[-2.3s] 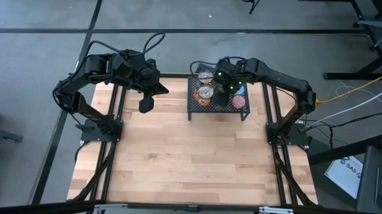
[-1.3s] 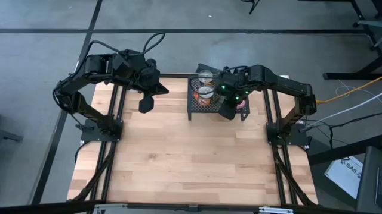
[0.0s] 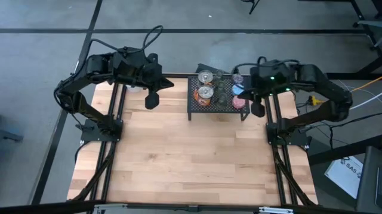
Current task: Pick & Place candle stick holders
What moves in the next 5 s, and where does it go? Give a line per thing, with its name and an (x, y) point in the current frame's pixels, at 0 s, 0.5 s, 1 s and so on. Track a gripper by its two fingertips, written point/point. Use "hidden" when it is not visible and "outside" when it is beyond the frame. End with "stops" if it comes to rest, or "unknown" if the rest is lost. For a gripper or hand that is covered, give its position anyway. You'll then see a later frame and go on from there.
robot's left gripper: (173, 85)/(173, 85) (183, 94)/(183, 95) (184, 90)/(184, 90) (184, 85)/(184, 85) (185, 84)/(185, 84) (184, 84)/(184, 84) (184, 84)/(184, 84) (184, 84)/(184, 84) (186, 94)/(186, 94) (185, 111)/(185, 111) (170, 116)/(170, 116)
robot's right gripper: (237, 98)/(237, 97) (241, 105)/(241, 104) (242, 112)/(242, 112) (238, 101)/(238, 100) (234, 113)/(234, 112) (238, 116)/(238, 115) (236, 120)/(236, 120) stops

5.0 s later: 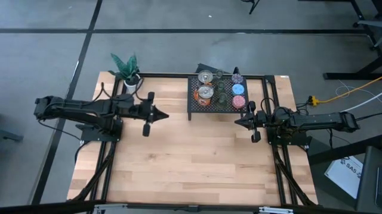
robot's left gripper: (170, 116)/(170, 116) (161, 120)/(161, 120) (156, 121)/(156, 121) (153, 122)/(153, 122) stops

